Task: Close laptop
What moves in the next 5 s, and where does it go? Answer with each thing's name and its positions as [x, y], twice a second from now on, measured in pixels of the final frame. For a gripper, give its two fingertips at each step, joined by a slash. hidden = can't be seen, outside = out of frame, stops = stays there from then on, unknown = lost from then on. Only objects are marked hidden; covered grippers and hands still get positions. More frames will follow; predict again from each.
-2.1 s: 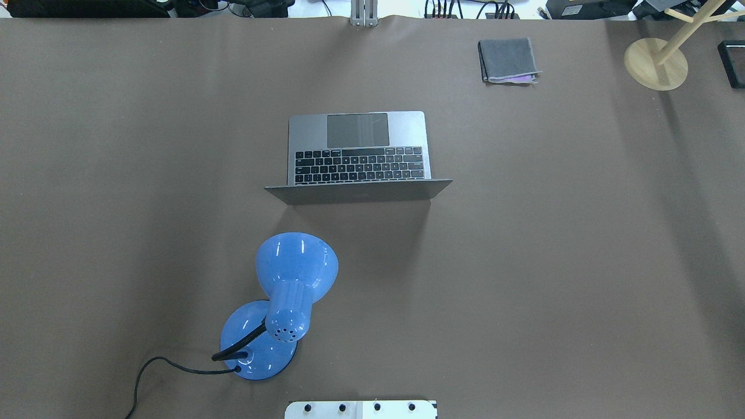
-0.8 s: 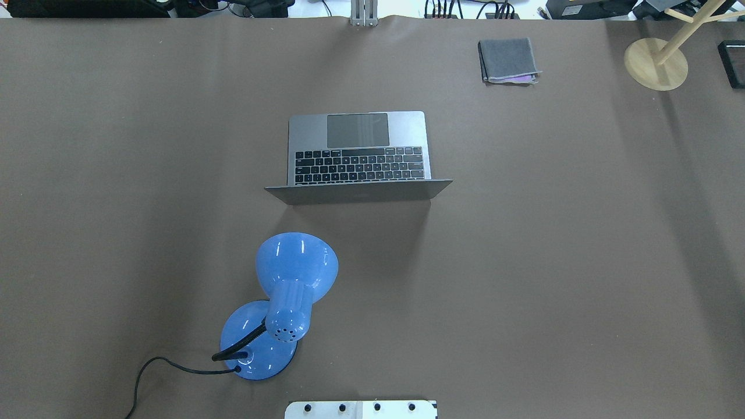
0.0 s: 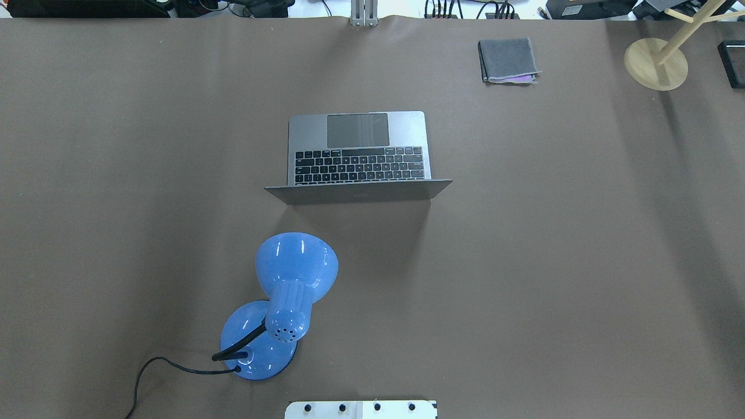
robot's left gripper: outside outside [41, 196]/[86, 182] [179, 227]/[211, 216] [248, 230]/[248, 230] [262, 231]/[262, 231] [275, 227]/[275, 227] [285, 201]/[285, 201] [291, 188]/[291, 188] [297, 174]/[297, 174] [296, 141]/[296, 141]
robot's right gripper: outside [726, 177]/outside [586, 177]/[634, 179] [493, 212]/[519, 215] [477, 218]/[477, 218] [464, 214]/[464, 214] [458, 211]/[458, 211] [448, 201]/[448, 201] [432, 181]/[432, 181] [427, 156]/[427, 156] [422, 135]/[422, 135]

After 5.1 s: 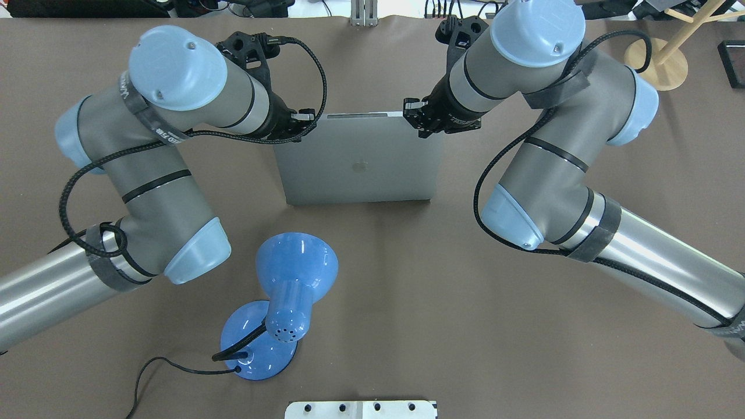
robot's left gripper: [297, 136]/[297, 136] [302, 114]/[302, 114] [303, 110]/[303, 110] [301, 113]/[301, 113] [302, 110]/[302, 110] [299, 105]/[299, 105] [186, 118]/[186, 118] outside outside outside outside
robot's right gripper: [422, 133]/[422, 133] [417, 110]/[417, 110] [408, 100]/[408, 100] [406, 101]/[406, 101] [410, 112]/[410, 112] [415, 103]/[415, 103] [539, 76]/[539, 76] [700, 101]/[700, 101] outside outside outside

